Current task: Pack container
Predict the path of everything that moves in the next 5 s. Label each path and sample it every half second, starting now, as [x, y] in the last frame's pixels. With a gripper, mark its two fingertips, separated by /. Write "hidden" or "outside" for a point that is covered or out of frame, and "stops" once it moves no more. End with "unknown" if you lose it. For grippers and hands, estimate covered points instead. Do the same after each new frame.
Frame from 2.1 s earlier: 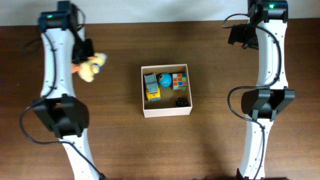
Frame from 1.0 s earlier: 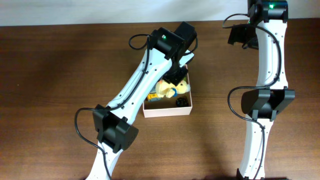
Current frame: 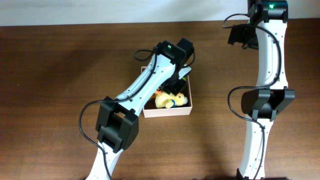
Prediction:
yellow plush duck: [170, 100] [168, 101] [165, 101] stops
robot's left gripper: [170, 93]/[170, 93] [161, 88]/[180, 101] [156, 79]/[175, 91] [148, 78]/[163, 86] [124, 49]/[145, 55] [67, 53]/[93, 49] [66, 54]/[92, 49] [63, 45]/[89, 40] [13, 27]/[52, 16] [57, 96]/[86, 89] [74, 113]/[101, 109]

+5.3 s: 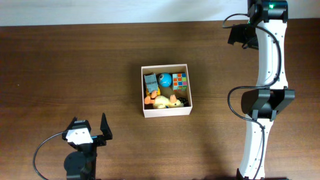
robot's right gripper: [233, 43]/[257, 49] [233, 43]/[257, 49] [233, 43]/[257, 49] [234, 43]/[258, 49] [243, 7]/[272, 16] [249, 42]/[280, 47] [225, 104]/[253, 99] [218, 115]/[244, 109] [216, 118]/[241, 111] stops

